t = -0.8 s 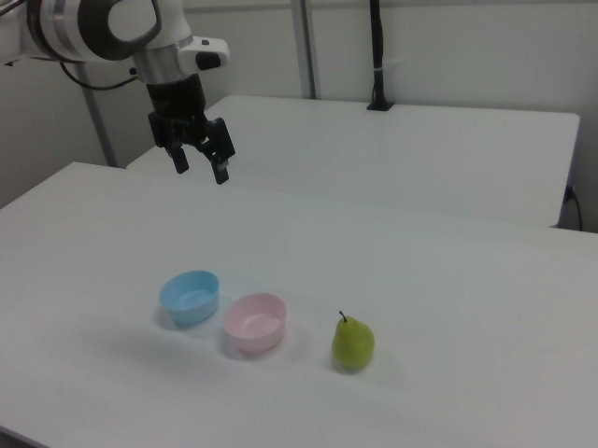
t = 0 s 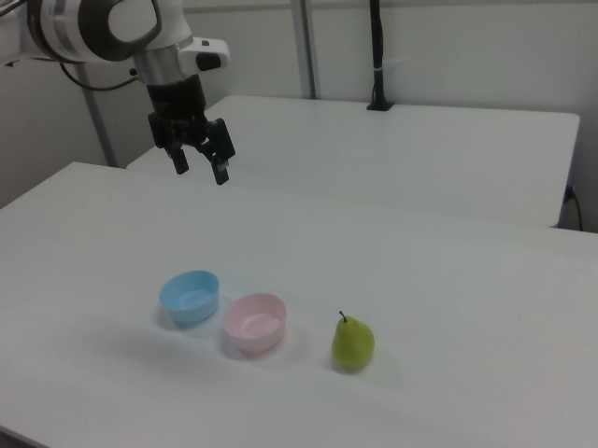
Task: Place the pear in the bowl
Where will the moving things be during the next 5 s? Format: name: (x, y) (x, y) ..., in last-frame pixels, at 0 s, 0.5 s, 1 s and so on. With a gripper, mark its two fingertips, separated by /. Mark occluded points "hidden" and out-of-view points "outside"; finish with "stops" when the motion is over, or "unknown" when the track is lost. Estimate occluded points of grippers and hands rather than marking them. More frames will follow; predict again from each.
green pear: (353, 343) (353, 343) (353, 343) (353, 343) (353, 343) (353, 343) (351, 340) (342, 327) (333, 314) (271, 276) (259, 290)
gripper: (222, 182)/(186, 173) (234, 183)/(193, 176) (280, 197)/(234, 191) (336, 239)/(287, 231) (369, 293)/(322, 284) (379, 329)/(334, 319) (374, 345)/(339, 338) (378, 343)/(346, 337) (352, 317)/(319, 311) (287, 279)/(260, 272) (260, 294)/(235, 287)

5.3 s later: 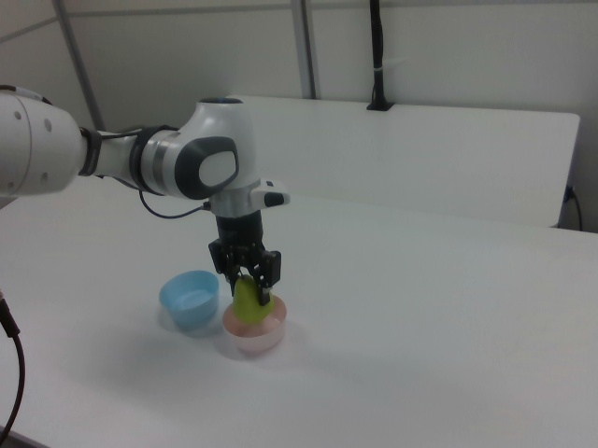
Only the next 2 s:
green pear: (252, 300) (255, 309) stops
gripper: (265, 303)/(240, 297) (268, 312)/(243, 305) (271, 300)/(234, 290) (241, 226)/(202, 219) (204, 181)/(164, 176)

